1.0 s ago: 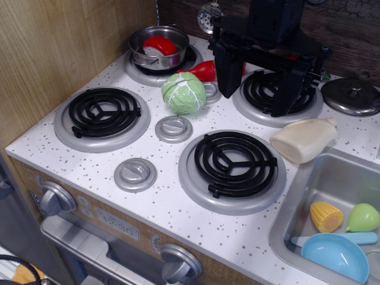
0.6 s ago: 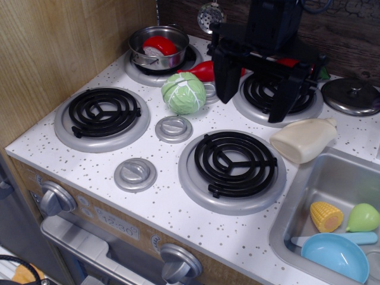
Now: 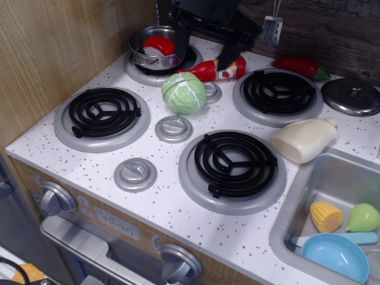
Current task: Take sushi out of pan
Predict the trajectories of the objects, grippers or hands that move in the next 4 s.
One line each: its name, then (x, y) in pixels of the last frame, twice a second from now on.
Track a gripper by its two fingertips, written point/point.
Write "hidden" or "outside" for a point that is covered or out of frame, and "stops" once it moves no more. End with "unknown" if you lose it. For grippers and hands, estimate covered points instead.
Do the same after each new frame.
red and white sushi: (159, 48) (159, 48) (159, 48) (159, 48) (161, 49) (161, 51) (158, 47) (154, 38) (148, 64)
black robot gripper: (179, 58)/(220, 71) (165, 35)/(202, 45) (151, 40)/(185, 46) (151, 41)/(184, 45) (144, 52)/(179, 53) (149, 57)/(175, 57) (147, 51)/(171, 51) (141, 40)/(168, 40) (130, 71)/(160, 67)

